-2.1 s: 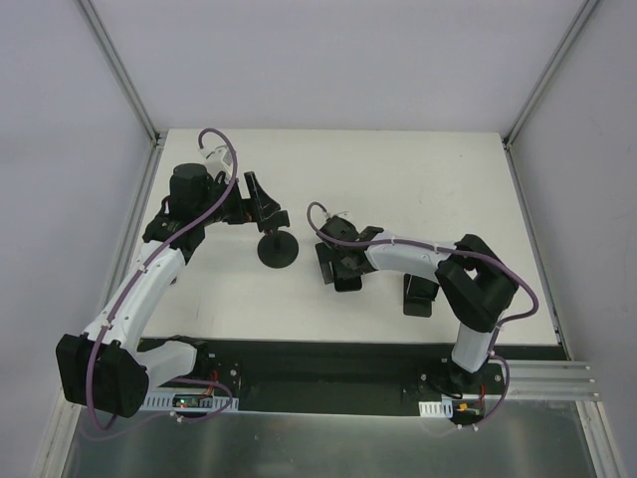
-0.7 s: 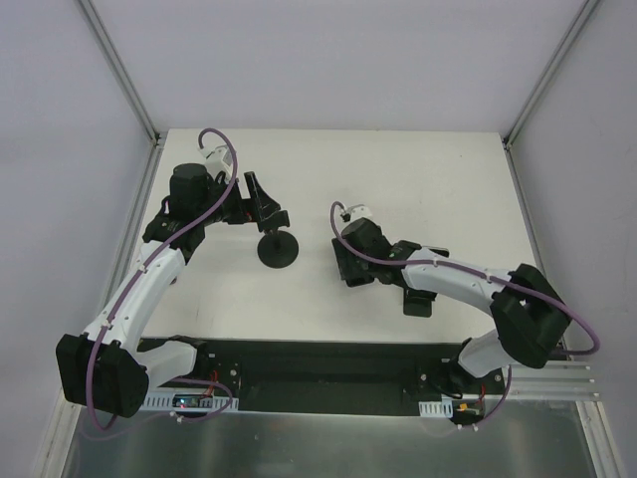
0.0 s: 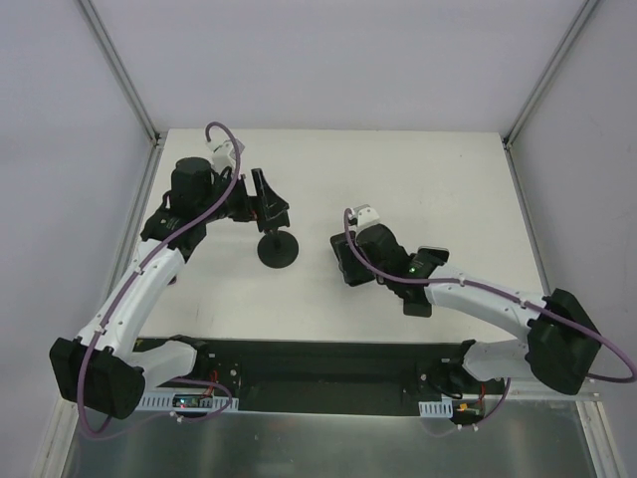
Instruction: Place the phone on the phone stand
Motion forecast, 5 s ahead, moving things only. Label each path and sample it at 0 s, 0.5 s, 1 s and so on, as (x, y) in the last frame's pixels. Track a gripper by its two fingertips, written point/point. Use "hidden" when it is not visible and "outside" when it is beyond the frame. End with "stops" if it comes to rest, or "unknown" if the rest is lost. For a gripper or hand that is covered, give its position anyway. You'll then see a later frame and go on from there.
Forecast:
black phone: (351, 259) (359, 245) (366, 240) (350, 236) (337, 238) (334, 244) (347, 247) (380, 248) (394, 249) stops
black round-base phone stand: (278, 239) (278, 239) (278, 239) (278, 239) (278, 239) (278, 239) (278, 239) (278, 239) (278, 239) (282, 242) (311, 262)
robot's left gripper: (264, 203)/(288, 203) (317, 213)/(339, 214) (358, 238)/(364, 238) (352, 241)/(352, 241) (313, 233)/(313, 234) (315, 244)/(315, 245) (311, 236)/(319, 249) (248, 214)/(275, 214) (250, 220)/(266, 220) (264, 223)/(265, 223) (301, 245)/(302, 245)
robot's right gripper: (342, 264)/(365, 254) (350, 260)/(373, 248) (356, 260)/(379, 245) (352, 265)/(379, 250) (336, 272)/(358, 263) (344, 268)/(350, 257) (352, 258)/(352, 257) (398, 259)/(399, 258) (401, 263)/(402, 263) stops

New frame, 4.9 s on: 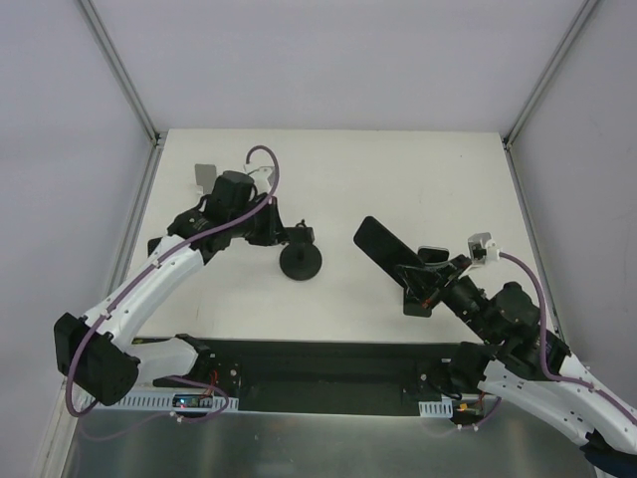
black phone: (391, 252) (397, 255) (399, 261) (391, 283) (363, 321) (355, 322) (346, 293) (347, 262) (355, 263) (361, 269) (353, 284)
black round-base phone stand: (300, 252) (341, 279) (346, 268) stops
robot's left gripper: (288, 236)/(289, 236) (325, 259)/(327, 259) (330, 250)/(349, 252) (312, 233)/(340, 251) (354, 291)/(358, 318) (358, 327)/(358, 334) (351, 297)/(352, 298) (355, 264)/(355, 265) (366, 265)/(366, 266) (352, 248)/(359, 262) (355, 272)/(355, 275)
robot's right gripper: (399, 265)/(399, 264) (404, 266)/(405, 266) (408, 268)/(409, 268) (404, 290)/(405, 289) (378, 324)/(379, 323) (370, 326)/(370, 324) (361, 321)/(374, 292) (341, 299)/(349, 282) (340, 284)/(342, 276) (346, 289)/(346, 287) (344, 306)/(345, 304)

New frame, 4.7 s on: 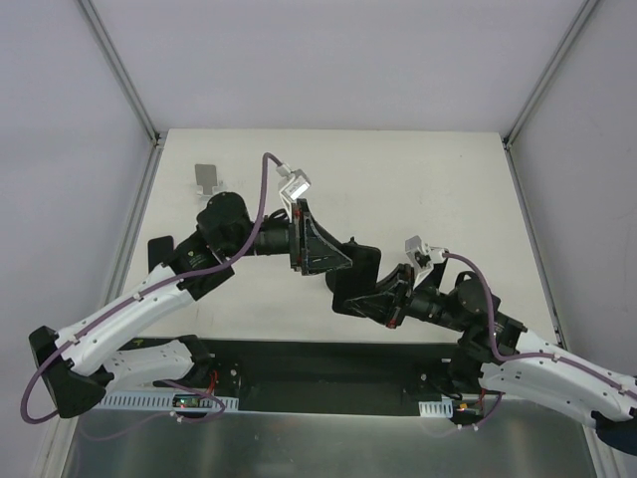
black phone: (356, 281) (350, 287) (345, 289) (320, 273) (291, 258) (286, 263) (282, 267) (304, 265) (327, 258) (322, 261) (319, 263)
robot's left gripper: (349, 250)/(353, 260) (354, 274)/(354, 280) (353, 272)/(354, 277) (352, 271)/(352, 272) (296, 241)/(298, 241) (282, 243)/(283, 244) (288, 250)/(289, 251) (309, 249)/(310, 250) (334, 242)/(335, 243) (320, 246)/(321, 248) (319, 249)/(320, 251)
robot's right gripper: (345, 300)/(345, 298) (342, 307)/(342, 305) (338, 308)/(338, 307) (338, 311)/(338, 308) (360, 281)/(390, 266) (359, 253)/(373, 248) (366, 251)/(369, 250) (361, 255)/(373, 251) (374, 256)/(388, 251) (363, 264)/(374, 258) (364, 258)/(372, 253)

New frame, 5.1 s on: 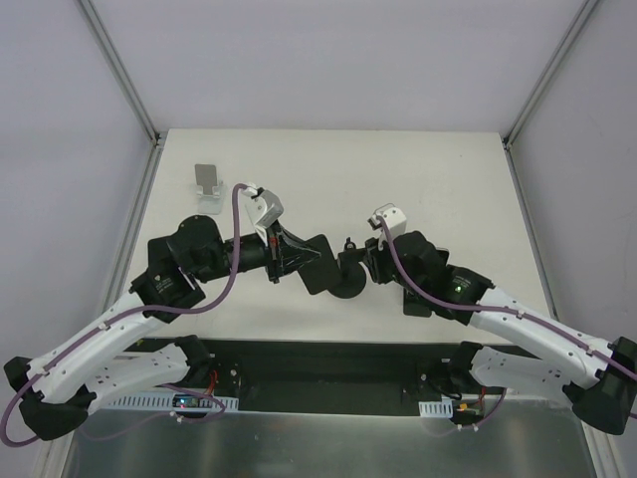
black phone: (318, 264) (332, 265) (357, 284) (362, 268) (362, 265) (362, 263) (359, 260) (350, 252) (353, 251) (347, 240) (356, 265)
black round-base phone stand: (346, 270) (344, 272) (344, 273) (343, 273) (342, 272) (341, 273) (341, 273) (344, 265) (349, 267) (340, 253) (351, 276)
robot's left gripper: (320, 250)/(321, 251) (335, 252)/(335, 253) (366, 275)/(366, 277) (372, 262)/(372, 263) (370, 256)/(369, 257) (370, 252)/(369, 253) (369, 247)/(369, 248) (359, 238)/(359, 239) (360, 239)/(361, 240) (349, 221)/(350, 222) (361, 269)/(362, 270)
robot's right gripper: (364, 257)/(372, 253) (368, 253)/(369, 253) (369, 251)/(370, 251) (367, 252)/(368, 251) (365, 251)/(366, 251) (365, 251)/(365, 251) (365, 250)/(366, 250) (368, 246)/(369, 246) (376, 254)/(377, 254) (356, 261)/(393, 256) (381, 276)/(415, 261)

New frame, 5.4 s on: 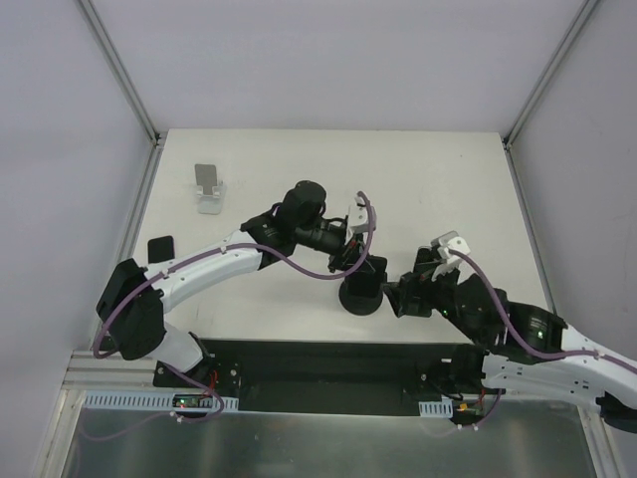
silver folding phone stand: (208, 189) (208, 189) hidden (208, 189) (208, 189) (218, 196) (253, 231) (269, 268) (276, 280) (281, 283) (284, 284)
robot's left gripper: (376, 266)/(376, 268) (379, 248)/(380, 267) (269, 177)/(299, 188) (192, 170)/(225, 165) (194, 174)/(224, 173) (205, 180)/(225, 179) (249, 212)/(271, 211) (254, 252)/(276, 248) (265, 262)/(288, 260) (269, 264)/(292, 263) (272, 266)/(306, 266)
robot's right gripper: (383, 283)/(416, 266) (392, 279)/(426, 264) (395, 280)/(429, 265) (400, 283)/(431, 265) (397, 286)/(429, 267) (390, 288)/(422, 268) (390, 287)/(422, 268) (383, 287)/(415, 267) stops

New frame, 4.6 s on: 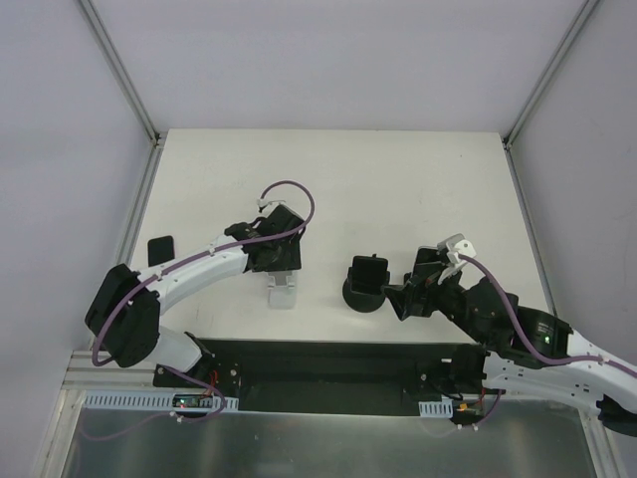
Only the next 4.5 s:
black phone with pink edge: (161, 261) (161, 261) (161, 261) (161, 261) (163, 261) (163, 261) (163, 261) (170, 257) (177, 253) (177, 253)
robot's left gripper: (271, 265)/(294, 264) (271, 266)/(306, 266) (188, 254)/(219, 233) (139, 273)/(153, 240) (148, 275)/(158, 243) (166, 269)/(187, 242) (126, 267)/(149, 241) (150, 268)/(174, 245) (168, 261)/(195, 242) (160, 260)/(188, 242)
robot's right gripper: (383, 285)/(415, 266) (382, 285)/(413, 266) (382, 291)/(411, 269) (380, 302)/(405, 274) (389, 304)/(413, 275) stops

